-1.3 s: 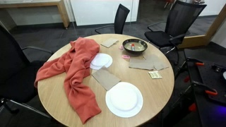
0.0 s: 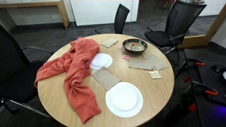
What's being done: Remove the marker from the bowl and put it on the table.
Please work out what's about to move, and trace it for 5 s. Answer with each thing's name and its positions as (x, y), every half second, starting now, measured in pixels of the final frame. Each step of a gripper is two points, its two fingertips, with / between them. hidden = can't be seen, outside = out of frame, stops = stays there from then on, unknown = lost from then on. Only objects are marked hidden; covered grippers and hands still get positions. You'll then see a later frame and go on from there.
gripper: outside (164, 5)/(155, 9) (152, 24)/(141, 26) (146, 32)/(135, 33) (147, 32)/(136, 34) (146, 36)/(135, 37) (144, 40)/(133, 40) (142, 43)/(131, 43) (140, 45)/(130, 45) (139, 46)/(129, 47) (135, 48)/(130, 49)

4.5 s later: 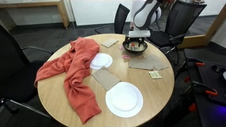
gray marker with red cap: (133, 47) (132, 47) (132, 42) (131, 38) (131, 35) (137, 45) (142, 59) (145, 70) (144, 75) (142, 78) (143, 81)
gripper: (139, 47)/(129, 47) (135, 48)/(130, 48) (133, 46)/(130, 46) (132, 38)/(130, 38) (132, 35)/(129, 35) (136, 44)/(133, 45) (139, 56)/(136, 58) (142, 68)/(140, 70) (143, 74)/(141, 76) (141, 76)/(139, 79) (142, 73)/(136, 80)

